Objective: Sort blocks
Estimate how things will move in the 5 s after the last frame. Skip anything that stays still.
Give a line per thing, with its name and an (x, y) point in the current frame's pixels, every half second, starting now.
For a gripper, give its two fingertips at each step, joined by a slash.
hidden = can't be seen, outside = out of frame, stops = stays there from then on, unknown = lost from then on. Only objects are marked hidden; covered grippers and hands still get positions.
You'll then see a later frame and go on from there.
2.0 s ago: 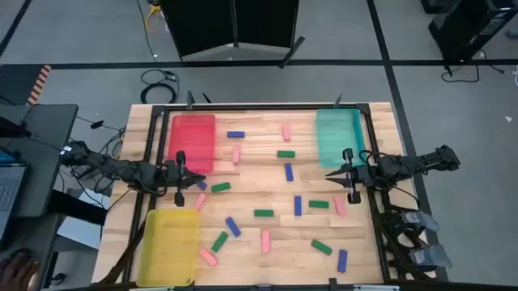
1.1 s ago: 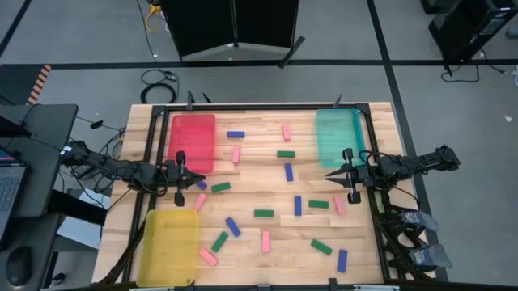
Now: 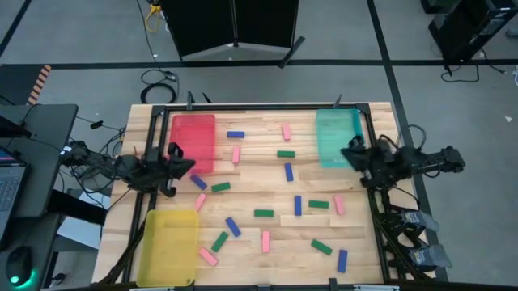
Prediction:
green block: (319, 204) (319, 204) (319, 204) (319, 204) (319, 204) (319, 204) (318, 204) (313, 197) (326, 162) (350, 137) hidden
robot's left gripper: (195, 163)/(195, 163) (194, 159)/(194, 159) (199, 162)/(199, 163) (209, 169)/(209, 169) (217, 171)/(217, 172) (230, 172)/(231, 177) (232, 172)/(234, 178) (232, 169)/(234, 175) (234, 169)/(237, 174) (240, 153)/(245, 156) (239, 151)/(247, 155)
robot's right gripper: (337, 155)/(336, 153) (316, 173)/(315, 172) (300, 172)/(299, 170) (275, 199)/(275, 195) (313, 207)/(314, 197) (319, 208)/(321, 196) (319, 207)/(320, 200) (313, 204)/(314, 198) (329, 158)/(333, 153) (347, 138)/(356, 135) (330, 140)/(344, 133)

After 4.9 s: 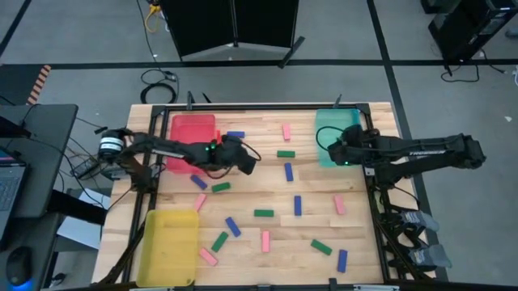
robot's left gripper: (239, 151)/(246, 155) (235, 150)/(245, 155) (231, 151)/(242, 157) (232, 153)/(243, 159) (235, 156)/(243, 160) (241, 155)/(245, 158) (226, 139)/(231, 141) (196, 150)/(201, 151) (197, 147)/(210, 151) (213, 144)/(223, 150) (213, 145)/(224, 152)
robot's right gripper: (335, 139)/(350, 133) (317, 144)/(329, 136) (317, 144)/(329, 136) (317, 144)/(329, 136) (317, 144)/(329, 136) (317, 144)/(328, 136) (297, 158)/(305, 147) (288, 175)/(296, 163) (288, 183)/(297, 173) (288, 180)/(299, 173) (284, 174)/(296, 169)

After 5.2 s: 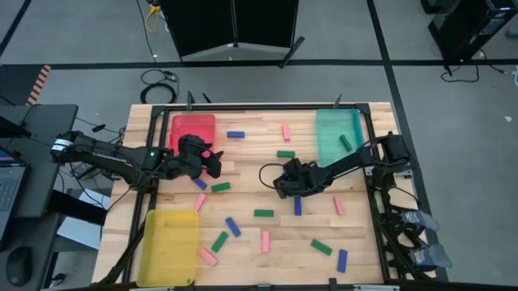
blue block: hidden hidden (258, 193) (222, 216) (188, 237) (178, 234) (165, 239) stops
robot's left gripper: (213, 145)/(224, 152) (213, 145)/(224, 152) (214, 147)/(225, 154) (210, 143)/(217, 152) (207, 145)/(212, 155) (206, 143)/(212, 153) (206, 144)/(212, 154) (206, 147)/(212, 156) (222, 164)/(228, 175) (230, 184)/(234, 196) (225, 181)/(228, 193)
robot's right gripper: (283, 175)/(295, 169) (285, 177)/(289, 174) (250, 196)/(252, 191) (218, 224)/(220, 217) (182, 244)/(183, 237) (179, 235)/(180, 227) (179, 240)/(181, 220) (187, 235)/(188, 220) (249, 191)/(255, 178) (293, 175)/(298, 165) (293, 177)/(298, 166)

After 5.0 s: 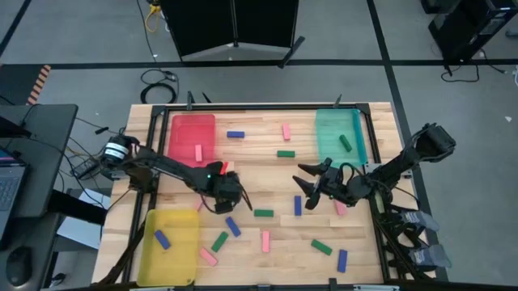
green block: hidden hidden hidden hidden (291, 156) (315, 144) (328, 147) (338, 154) stops
robot's left gripper: (225, 181)/(228, 193) (226, 180)/(228, 192) (226, 184)/(227, 193) (232, 183)/(234, 188) (287, 155)/(289, 160) (320, 138)/(322, 142) (337, 135)/(340, 138) (333, 136)/(342, 144) (331, 131)/(337, 139) (273, 127)/(276, 134) (228, 132)/(229, 140)
robot's right gripper: (293, 177)/(298, 166) (293, 177)/(298, 166) (293, 177)/(298, 166) (296, 183)/(300, 170) (326, 190)/(327, 174) (327, 193)/(329, 176) (327, 194)/(328, 176) (327, 194)/(328, 176) (327, 195)/(328, 177) (307, 159)/(314, 148) (285, 138)/(294, 131)

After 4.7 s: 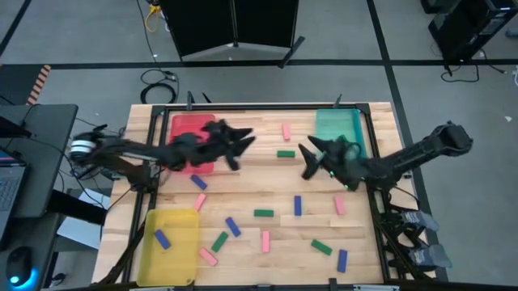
pink block: (286, 132) hidden hidden hidden hidden hidden (233, 134) (225, 128) (200, 143) (188, 157) hidden
robot's left gripper: (250, 129)/(253, 136) (219, 133)/(221, 141) (213, 139)/(214, 148) (211, 139)/(212, 148) (211, 140)/(213, 148) (212, 140)/(213, 149) (212, 140)/(213, 149) (204, 133)/(204, 141) (201, 131)/(200, 139) (203, 132)/(203, 141) (206, 137)/(206, 145)
robot's right gripper: (298, 144)/(307, 136) (278, 135)/(288, 129) (278, 137)/(292, 131) (280, 135)/(294, 130) (280, 138)/(291, 135) (281, 139)/(286, 137) (243, 141)/(247, 138) (223, 128)/(226, 124) (194, 139)/(197, 135) (191, 146)/(197, 136) (221, 139)/(228, 129)

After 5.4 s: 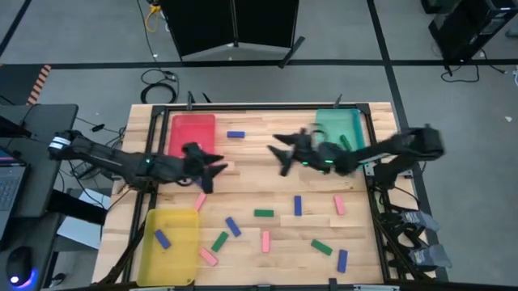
blue block: (233, 226) (233, 226) hidden hidden hidden hidden hidden hidden hidden hidden (177, 235)
robot's left gripper: (225, 159)/(229, 166) (238, 203)/(237, 216) (240, 221)/(233, 237) (239, 223)/(234, 236) (241, 222)/(239, 227) (231, 221)/(230, 228) (177, 238)/(177, 244) (181, 234)/(185, 253) (219, 204)/(225, 224) (232, 183)/(240, 201) (231, 181)/(241, 198)
robot's right gripper: (271, 145)/(276, 135) (304, 149)/(309, 139) (304, 150)/(308, 140) (304, 150)/(308, 141) (304, 150)/(308, 141) (303, 151)/(307, 142) (302, 157)/(305, 147) (291, 175)/(296, 163) (297, 195)/(304, 185) (327, 205)/(338, 197) (331, 207)/(346, 199)

